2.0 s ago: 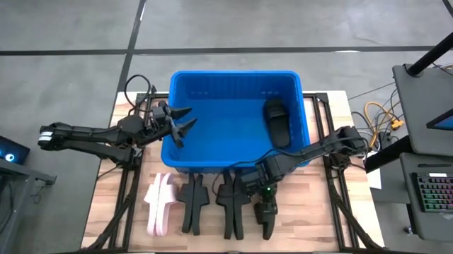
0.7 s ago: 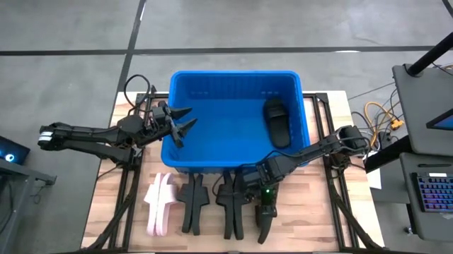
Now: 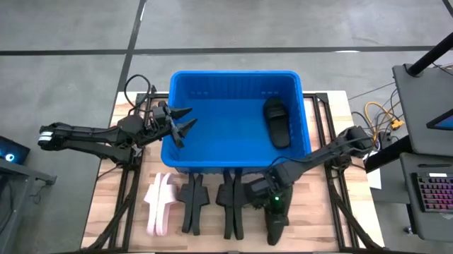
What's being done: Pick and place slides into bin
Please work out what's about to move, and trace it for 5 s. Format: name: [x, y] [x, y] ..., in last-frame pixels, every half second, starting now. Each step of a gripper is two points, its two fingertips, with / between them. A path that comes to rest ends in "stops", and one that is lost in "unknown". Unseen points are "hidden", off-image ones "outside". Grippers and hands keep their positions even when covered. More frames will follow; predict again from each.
black slide sandal: [278, 210] [267, 205] [255, 190] [248, 147] [254, 125] [250, 125] [247, 125] [245, 125] [244, 125] [243, 124] [240, 127]
robot's left gripper: [191, 108]/[196, 117] [191, 108]/[196, 117] [191, 108]/[196, 117] [191, 108]/[196, 117] [194, 114]/[196, 122] [198, 118]/[197, 119] [206, 116]/[204, 115] [214, 116]/[211, 114] [218, 116]/[215, 114] stops
robot's right gripper: [277, 224]/[277, 224] [277, 225]/[277, 225] [256, 194]/[256, 194] [248, 144]/[248, 143] [245, 132]/[245, 132] [236, 134]/[236, 134] [232, 133]/[233, 132] [230, 136]/[230, 136] [230, 136]/[230, 135] [228, 137]/[229, 137] [226, 141]/[229, 134]

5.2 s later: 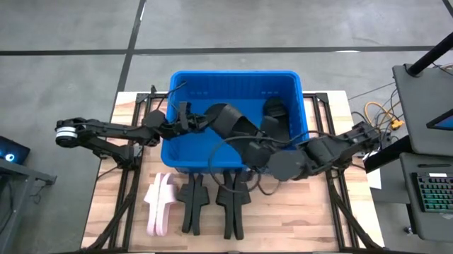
black slide sandal: [239, 130] [239, 136] [239, 136] [240, 136] [240, 137] [240, 142] [241, 143] [240, 144] [240, 144] [239, 144] [259, 131]
robot's left gripper: [216, 116]/[216, 116] [217, 119]/[217, 119] [218, 120]/[217, 119] [218, 120]/[217, 120] [218, 121]/[217, 121] [219, 124]/[218, 123] [219, 123]/[218, 122] [219, 123]/[218, 123] [219, 124]/[219, 124] [219, 122]/[215, 122] [207, 107]/[199, 112]
robot's right gripper: [232, 143]/[236, 134] [238, 146]/[237, 138] [233, 144]/[230, 140] [232, 137]/[229, 133] [230, 134]/[228, 129] [232, 129]/[232, 121] [239, 140]/[238, 132] [241, 136]/[238, 129] [235, 137]/[234, 134] [237, 127]/[237, 127] [259, 113]/[259, 113]

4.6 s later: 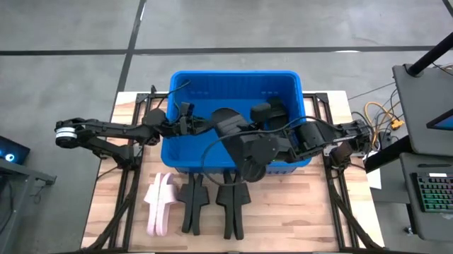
black slide sandal: [239, 144] [264, 128] [270, 116] [268, 106] [273, 114] [278, 117] [279, 118] [280, 118] stops
robot's left gripper: [218, 120]/[213, 120] [202, 104]/[195, 110] [191, 90]/[187, 98] [190, 84]/[188, 91] [192, 84]/[191, 91] [191, 83]/[191, 90] [191, 82]/[191, 90] [191, 82]/[191, 90] [191, 83]/[192, 90] [192, 83]/[192, 90] [195, 87]/[195, 94]
robot's right gripper: [239, 125]/[239, 125] [265, 109]/[265, 109] [270, 97]/[270, 97] [265, 87]/[265, 87] [275, 100]/[275, 100] [281, 100]/[281, 100] [280, 104]/[280, 103] [282, 105]/[282, 102] [286, 109]/[287, 101] [281, 105]/[284, 98] [263, 101]/[265, 94]

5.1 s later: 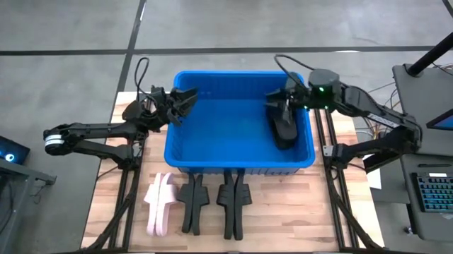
robot's left gripper: [196, 89]/[195, 96] [199, 96]/[196, 104] [204, 106]/[198, 112] [206, 113]/[200, 119] [206, 115]/[200, 121] [209, 119]/[204, 125] stops
robot's right gripper: [263, 104]/[265, 97] [260, 117]/[260, 108] [248, 129]/[248, 121] [256, 161]/[257, 152] [245, 198]/[246, 189] [252, 219]/[255, 207] [251, 216]/[256, 207] [251, 209]/[256, 201] [246, 204]/[252, 197] [244, 201]/[250, 194] [249, 201]/[249, 200]

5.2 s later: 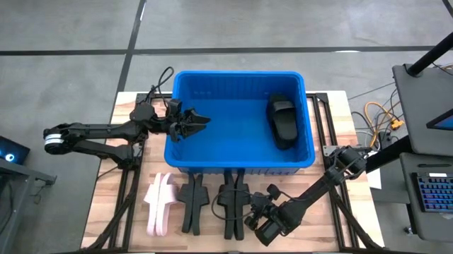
black slide sandal: [241, 204] [248, 206] [253, 208] [252, 209] [250, 210] [251, 213] [254, 216] [256, 213] [255, 205] [249, 177] [244, 135]
robot's left gripper: [209, 119]/[204, 125] [209, 119]/[204, 125] [209, 119]/[204, 125] [209, 120]/[204, 125] [209, 120]/[204, 126] [209, 120]/[204, 126] [209, 120]/[204, 126] [209, 120]/[204, 126] [209, 120]/[203, 126] [203, 117]/[196, 124] [182, 111]/[172, 120]
robot's right gripper: [249, 201]/[249, 200] [254, 203]/[254, 202] [259, 201]/[259, 201] [255, 203]/[255, 203] [254, 205]/[254, 204] [255, 207]/[255, 207] [261, 207]/[261, 207] [260, 206]/[260, 206] [260, 196]/[260, 196] [260, 170]/[260, 170] [254, 123]/[254, 123]

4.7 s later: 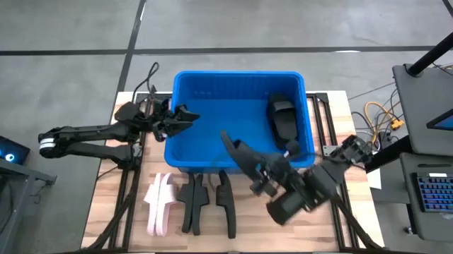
black slide sandal: [246, 160] [243, 119] [250, 105] [254, 104] [256, 110] [257, 113] [256, 114] [254, 116] [252, 117] [250, 120] [250, 121]
robot's left gripper: [197, 115]/[188, 122] [173, 109]/[162, 119] [166, 108]/[154, 118] [173, 110]/[162, 119] [183, 112]/[174, 120] [188, 113]/[179, 121] [187, 113]/[178, 121] [186, 113]/[176, 121] [185, 114]/[176, 122] stops
robot's right gripper: [256, 152]/[256, 152] [253, 111]/[254, 111] [259, 92]/[259, 92] [259, 96]/[259, 96] [263, 104]/[263, 104] [259, 105]/[259, 104] [260, 100]/[260, 99] [257, 106]/[257, 106] [255, 109]/[257, 105] [252, 117]/[255, 110] [243, 121]/[243, 115]

